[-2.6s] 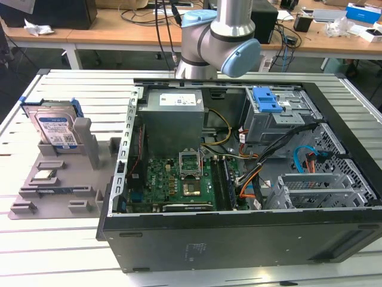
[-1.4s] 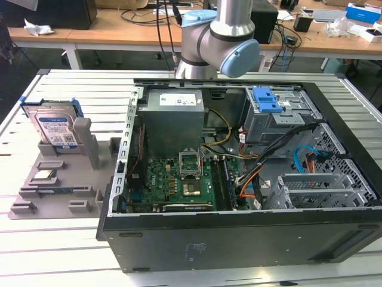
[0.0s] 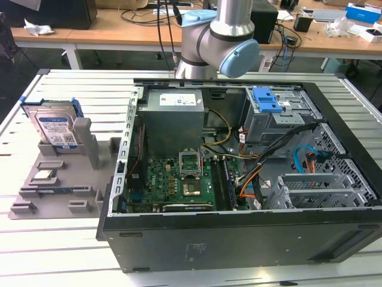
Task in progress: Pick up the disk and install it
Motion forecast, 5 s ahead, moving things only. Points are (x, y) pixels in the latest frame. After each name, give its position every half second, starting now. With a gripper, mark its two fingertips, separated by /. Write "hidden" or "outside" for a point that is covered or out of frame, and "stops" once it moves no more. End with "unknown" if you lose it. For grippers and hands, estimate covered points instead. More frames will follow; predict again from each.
black robot gripper: (0, 78)/(13, 63) (0, 78)/(13, 63) (0, 78)/(13, 63) (0, 79)/(13, 63) (0, 79)/(13, 63) (0, 80)/(14, 64) (1, 82)/(15, 67) (2, 86)/(17, 70) (16, 99)/(29, 83) (31, 113)/(41, 95) (38, 120)/(46, 103)

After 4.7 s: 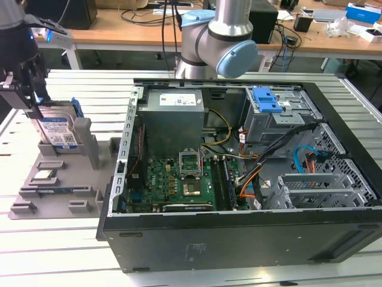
black robot gripper: (36, 118)/(45, 100) (39, 121)/(47, 105) (41, 124)/(48, 109) (43, 123)/(48, 112) (44, 122)/(47, 115) (44, 122)/(47, 115) (44, 122)/(47, 115) (44, 122)/(47, 115) (44, 122)/(47, 115) (43, 120)/(46, 113) (42, 116)/(45, 110)

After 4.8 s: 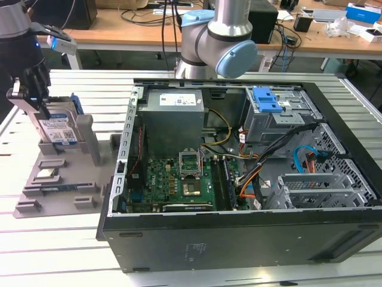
hard disk in blue caddy: (57, 121) (55, 117) (54, 113) (52, 110) (51, 106) (50, 103) (49, 101) (48, 100) (47, 98) (47, 97) (46, 95)
black robot gripper: (42, 118)/(45, 112) (41, 114)/(43, 107) (39, 109)/(42, 103) (37, 105)/(40, 99) (36, 102)/(39, 95) (34, 98)/(37, 91) (33, 96)/(36, 90) (32, 95)/(35, 88) (31, 93)/(34, 87) (30, 91)/(33, 85) (29, 89)/(32, 82)

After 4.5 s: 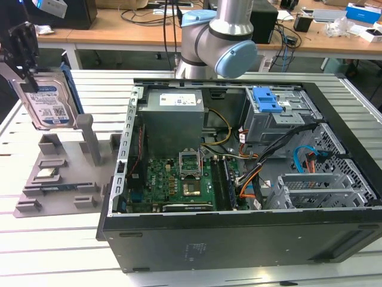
hard disk in blue caddy: (47, 97) (46, 95) (44, 93) (44, 91) (43, 89) (42, 87) (41, 85) (40, 82) (39, 80) (38, 78) (37, 76)
black robot gripper: (30, 91)/(33, 85) (29, 89)/(32, 82) (28, 86)/(31, 80) (27, 84)/(30, 77) (25, 81)/(28, 75) (24, 79)/(27, 73) (24, 77)/(27, 71) (22, 75)/(25, 68) (21, 72)/(24, 66) (20, 70)/(23, 63) (19, 68)/(22, 61)

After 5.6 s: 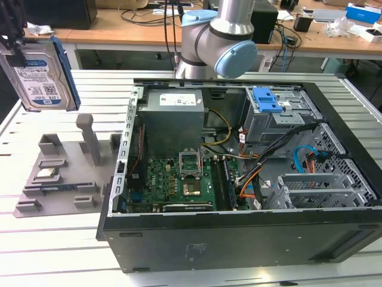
hard disk in blue caddy: (36, 74) (35, 73) (34, 71) (34, 69) (33, 68) (32, 65) (31, 62) (30, 60) (29, 58) (28, 56) (27, 54)
black robot gripper: (18, 66)/(21, 59) (17, 64)/(20, 57) (16, 62)/(19, 55) (15, 60)/(18, 54) (14, 59)/(17, 52) (13, 56)/(16, 49) (12, 53)/(15, 47) (10, 50)/(13, 43) (9, 48)/(13, 41) (8, 46)/(11, 39) (7, 43)/(10, 37)

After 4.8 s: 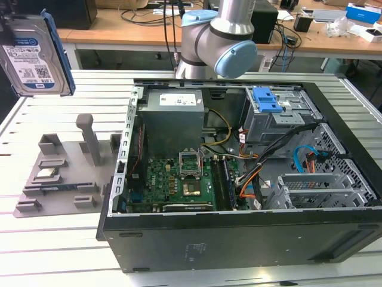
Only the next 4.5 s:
hard disk in blue caddy: (27, 54) (26, 52) (25, 50) (25, 48) (23, 45) (22, 43) (22, 41) (21, 39) (19, 36) (18, 32)
black robot gripper: (7, 44)/(11, 38) (6, 42)/(10, 35) (5, 40)/(8, 33) (4, 38)/(7, 31) (2, 35)/(6, 28) (1, 32)/(5, 26) (0, 29)/(4, 23) (0, 27)/(2, 21) outside outside

